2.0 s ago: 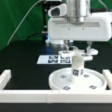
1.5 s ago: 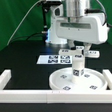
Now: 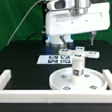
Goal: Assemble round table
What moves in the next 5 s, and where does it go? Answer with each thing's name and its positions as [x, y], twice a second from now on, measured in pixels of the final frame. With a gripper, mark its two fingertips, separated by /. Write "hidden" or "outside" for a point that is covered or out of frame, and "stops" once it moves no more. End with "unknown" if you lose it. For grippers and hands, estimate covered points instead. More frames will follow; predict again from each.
gripper: [69, 48]/[88, 45] [69, 49]/[84, 46] [72, 52]/[89, 49] [70, 54]/[87, 51] [73, 53]/[85, 52] [73, 53]/[86, 54] [75, 52]/[84, 54] [71, 50]/[86, 53] [70, 47]/[91, 46] [71, 49]/[91, 47] [70, 50]/[82, 46]

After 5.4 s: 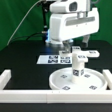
gripper: [70, 52]/[83, 48] [73, 55]/[85, 50] [73, 55]/[84, 52] [73, 54]/[84, 52] [73, 53]/[86, 54] [74, 53]/[85, 55] [72, 49]/[89, 51] [69, 49]/[89, 48] [72, 51]/[87, 49] [75, 52]/[84, 49] [75, 52]/[87, 49]

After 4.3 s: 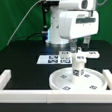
gripper: [76, 52]/[85, 49] [75, 52]/[87, 48] [73, 53]/[86, 49] [73, 57]/[86, 54] [74, 57]/[84, 55] [73, 56]/[85, 56] [73, 55]/[86, 57] [74, 55]/[84, 57] [71, 53]/[87, 55] [70, 47]/[91, 46] [68, 48]/[88, 47]

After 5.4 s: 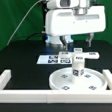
gripper: [69, 49]/[85, 47] [69, 51]/[84, 48] [71, 55]/[86, 52] [71, 56]/[85, 53] [73, 55]/[84, 54] [72, 55]/[85, 55] [74, 53]/[84, 55] [74, 53]/[83, 56] [69, 48]/[86, 49] [71, 50]/[91, 49] [71, 51]/[89, 48]

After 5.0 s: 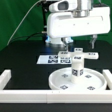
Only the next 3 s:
gripper: [71, 51]/[89, 48] [72, 53]/[88, 50] [69, 56]/[85, 53] [71, 56]/[83, 54] [72, 55]/[85, 55] [72, 54]/[85, 56] [74, 54]/[83, 56]

